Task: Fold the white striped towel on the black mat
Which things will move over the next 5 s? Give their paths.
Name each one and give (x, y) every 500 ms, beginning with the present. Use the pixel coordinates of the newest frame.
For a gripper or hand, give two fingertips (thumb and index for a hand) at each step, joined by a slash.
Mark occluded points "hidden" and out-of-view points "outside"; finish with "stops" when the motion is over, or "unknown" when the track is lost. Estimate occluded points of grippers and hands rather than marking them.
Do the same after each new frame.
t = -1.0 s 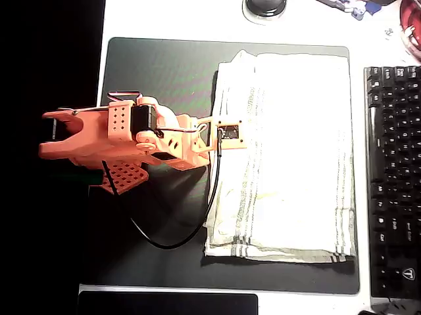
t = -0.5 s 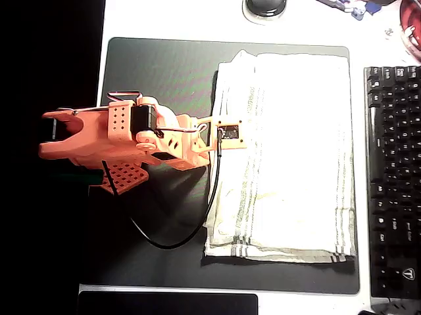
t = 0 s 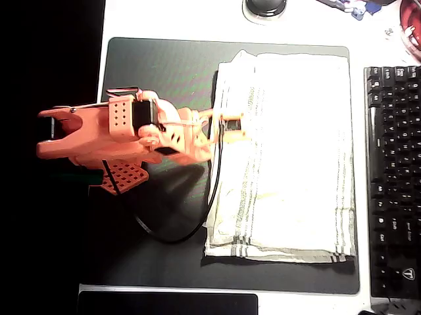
white striped towel: (282, 157) (282, 157) (282, 157) (282, 157) (282, 157) (281, 158) (281, 161) (280, 164) (281, 162) (282, 165) (284, 187)
orange robot gripper: (207, 151)/(206, 144) (223, 119)/(220, 109) (239, 87)/(234, 74) (251, 77)/(245, 62) (263, 74)/(255, 55) (272, 72)/(263, 52) (272, 77)/(265, 62) (271, 81)/(267, 73) (274, 78)/(271, 72) (284, 88)/(282, 82) (288, 151)/(289, 145)
human hand: outside outside (9, 269)/(26, 248) (29, 257)/(48, 237) (54, 243)/(76, 224) (73, 232)/(96, 214) (69, 239)/(91, 221) (65, 246)/(86, 228) (54, 259)/(75, 240) (41, 270)/(63, 252) outside

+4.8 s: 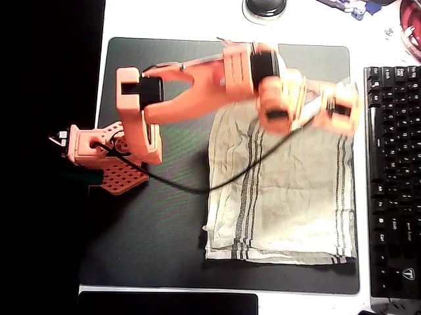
white striped towel: (282, 176) (285, 205) (284, 208) stops
orange robot gripper: (293, 117)/(292, 111) (282, 201)/(284, 196) (271, 234)/(274, 228) (271, 226)/(279, 210) (250, 197)/(255, 182) (223, 163)/(224, 152) (209, 154)/(209, 146) (205, 158)/(205, 151) stops

